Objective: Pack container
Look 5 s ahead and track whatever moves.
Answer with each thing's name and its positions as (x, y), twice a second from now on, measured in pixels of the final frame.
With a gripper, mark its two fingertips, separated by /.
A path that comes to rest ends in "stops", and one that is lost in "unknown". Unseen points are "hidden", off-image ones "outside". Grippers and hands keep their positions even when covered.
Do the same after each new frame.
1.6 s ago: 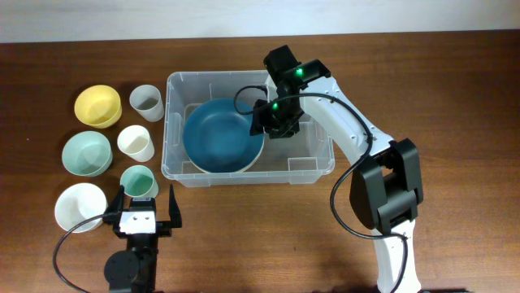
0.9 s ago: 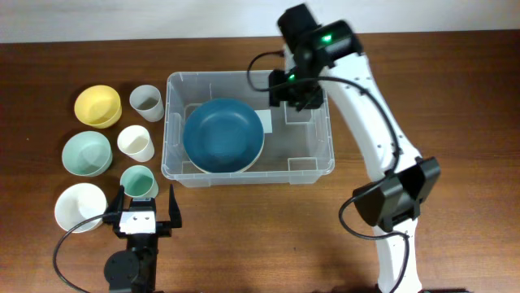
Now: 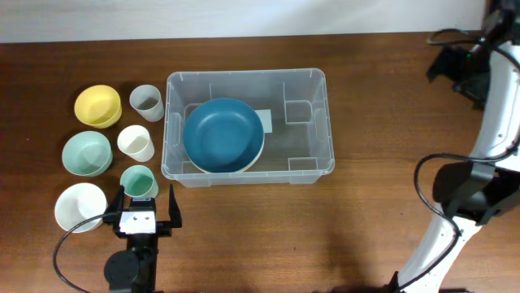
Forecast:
robot's left gripper: (123, 187)/(169, 186) (123, 187)/(169, 186) (123, 187)/(169, 186) (123, 187)/(169, 186) (125, 181)/(172, 182) (91, 158)/(146, 159) (53, 170)/(102, 148) (46, 202)/(75, 163) (72, 222)/(87, 181) (69, 238)/(79, 199) (72, 243)/(79, 205)
robot's right gripper: (432, 83)/(470, 106) (460, 105)/(495, 132) stops

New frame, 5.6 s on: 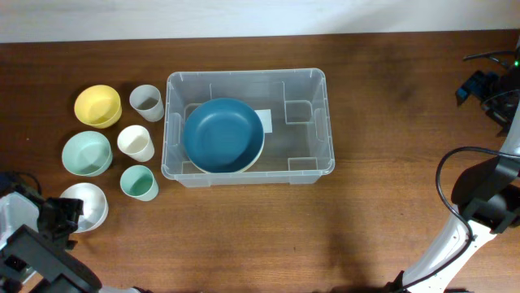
white bowl: (82, 208) (83, 207) (77, 206) (89, 169) (183, 97) (274, 108) (285, 118) (285, 123) (286, 128) (287, 133) (288, 135)
robot's left gripper: (74, 240)/(79, 214) (77, 228)/(77, 226) (80, 231)/(80, 231) (41, 208)/(41, 208) (177, 105)/(177, 104) (261, 116)/(261, 116) (264, 119)/(264, 119) (271, 128)/(271, 128) (270, 129)/(272, 129) (267, 130)/(274, 128) (263, 126)/(281, 125)

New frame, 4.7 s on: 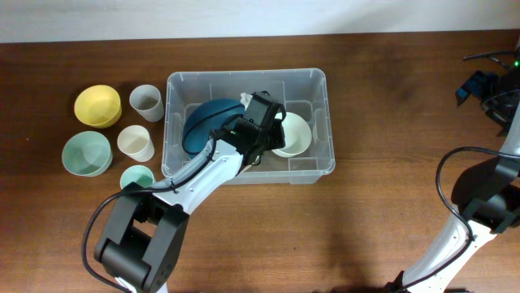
mint green bowl: (87, 154) (87, 154) (87, 154) (87, 154) (87, 154) (87, 154) (87, 154) (85, 157) (100, 138) (145, 79) (255, 89)
robot's left gripper: (265, 130)/(277, 128) (263, 112)/(285, 112) (146, 87)/(188, 74) (46, 151)/(72, 115) (66, 176)/(87, 143) (64, 179)/(82, 147) (80, 187)/(92, 166) (81, 182)/(83, 179) (58, 179)/(58, 179) (102, 92)/(102, 92) (251, 92)/(251, 92)

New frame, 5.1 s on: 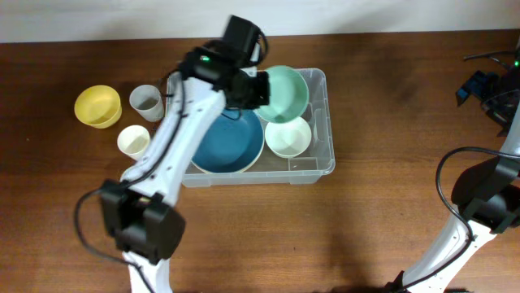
mint green bowl: (280, 94) (292, 116) (290, 126) (288, 133) stops
yellow bowl: (98, 107) (98, 107) (98, 107) (98, 107) (98, 107) (98, 107) (98, 107) (98, 107) (98, 107) (97, 112) (135, 109)
robot's left gripper: (260, 98)/(260, 98) (270, 117)/(271, 117) (269, 124)/(273, 124) (265, 124)/(278, 124) (215, 78)/(256, 77) (74, 92)/(104, 61) (76, 123)/(97, 91) (85, 137)/(104, 106) (78, 143)/(96, 113) (90, 135)/(92, 131) (81, 128)/(81, 127)

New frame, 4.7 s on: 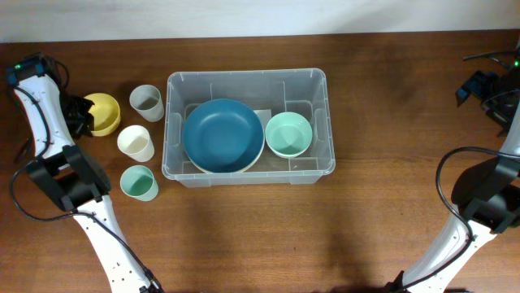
yellow bowl: (97, 115) (160, 105) (223, 96) (281, 97) (296, 120) (291, 129) (288, 132) stops
robot's left gripper: (91, 133)/(91, 132) (71, 112)/(71, 112) (160, 43)/(160, 42) (262, 102)/(263, 102) (273, 123)/(273, 123) (268, 121)/(273, 121) (254, 119)/(284, 120) (135, 72)/(176, 58) (42, 116)/(76, 86) (34, 121)/(68, 90) (34, 121)/(68, 90)
robot's right gripper: (460, 106)/(496, 132) (460, 106)/(496, 132) (460, 106)/(496, 132) (460, 106)/(496, 132) (460, 106)/(496, 132) (460, 106)/(496, 132) (460, 106)/(496, 132) (460, 106)/(496, 132) (464, 94)/(498, 121) (427, 83)/(453, 109) (358, 91)/(358, 91)

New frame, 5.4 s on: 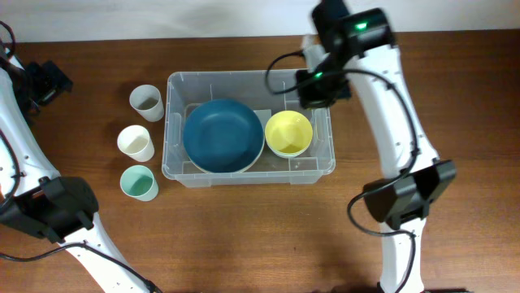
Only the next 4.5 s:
white bowl: (288, 135) (288, 135) (288, 135) (288, 135) (288, 135) (288, 129) (288, 124) stops
mint green bowl: (288, 133) (288, 133) (288, 133) (288, 133) (288, 133) (288, 127) (288, 121) stops
yellow bowl: (288, 132) (288, 132) (288, 132) (288, 132) (288, 132) (288, 125) (288, 119) stops
robot's right gripper: (305, 107)/(305, 107) (290, 130)/(290, 130) (285, 130)/(285, 130) (297, 126)/(297, 126) (291, 122)/(291, 122) (287, 111)/(287, 111) (283, 102)/(283, 102) (284, 101)/(284, 101) (288, 61)/(321, 60) (427, 58)/(466, 81)

